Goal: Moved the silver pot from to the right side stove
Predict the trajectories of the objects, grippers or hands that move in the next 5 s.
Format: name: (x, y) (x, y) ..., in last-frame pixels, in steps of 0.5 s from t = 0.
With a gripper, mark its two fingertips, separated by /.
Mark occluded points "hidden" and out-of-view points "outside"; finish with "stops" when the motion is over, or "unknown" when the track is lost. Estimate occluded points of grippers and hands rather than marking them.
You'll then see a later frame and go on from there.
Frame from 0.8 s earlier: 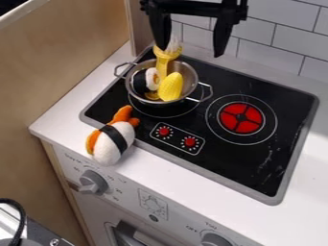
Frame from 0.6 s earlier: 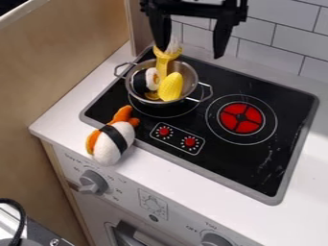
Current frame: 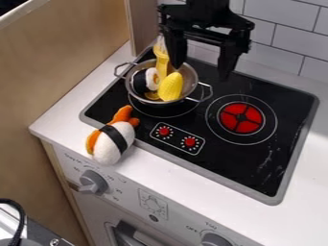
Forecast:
silver pot: (162, 84) (162, 84) (162, 84) (162, 84) (161, 84) (159, 85) (148, 90) (151, 87) (154, 84) (161, 68) (168, 52)
yellow dish brush: (163, 62) (163, 62) (163, 62) (163, 62) (162, 62) (159, 61) (132, 68) (134, 70) (136, 72) (140, 54) (144, 36)
plush sushi roll: (146, 81) (146, 81) (146, 81) (148, 82) (149, 84) (146, 86) (141, 96) (143, 91) (146, 87) (152, 71) (159, 54)
yellow toy corn: (171, 87) (171, 87) (171, 87) (175, 87) (177, 87) (175, 87) (156, 85) (160, 79) (164, 72) (171, 55) (178, 39)
black robot gripper: (177, 69)/(223, 80) (177, 81)/(216, 97) (169, 95)/(208, 112) (166, 98)/(204, 115) (165, 101)/(201, 117) (167, 102)/(198, 116) (169, 104)/(179, 108) (172, 96)/(181, 99) (176, 87)/(183, 90) (188, 73)/(194, 77) (199, 60)/(205, 63)

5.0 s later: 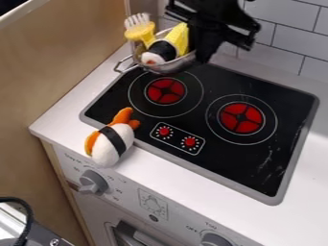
silver pot: (168, 52) (199, 60) (230, 69) (232, 88) (230, 98) (233, 103) (242, 105) (246, 106) stops
yellow dish brush: (144, 36) (170, 46) (196, 56) (199, 74) (195, 84) (196, 89) (206, 88) (213, 86) stops
plush sushi roll: (159, 54) (190, 66) (220, 78) (223, 98) (221, 108) (225, 114) (233, 114) (234, 112) stops
yellow toy corn: (178, 39) (206, 48) (233, 57) (234, 78) (230, 86) (232, 90) (242, 92) (246, 96) stops
black robot gripper: (199, 60)/(205, 63) (229, 69)/(237, 73) (259, 78)/(268, 83) (259, 97)/(270, 102) (257, 109)/(267, 114) (261, 116)/(271, 120) (265, 116)/(282, 124) (257, 114)/(293, 128) (249, 105)/(297, 124) (236, 93)/(287, 112) (223, 82)/(277, 100)

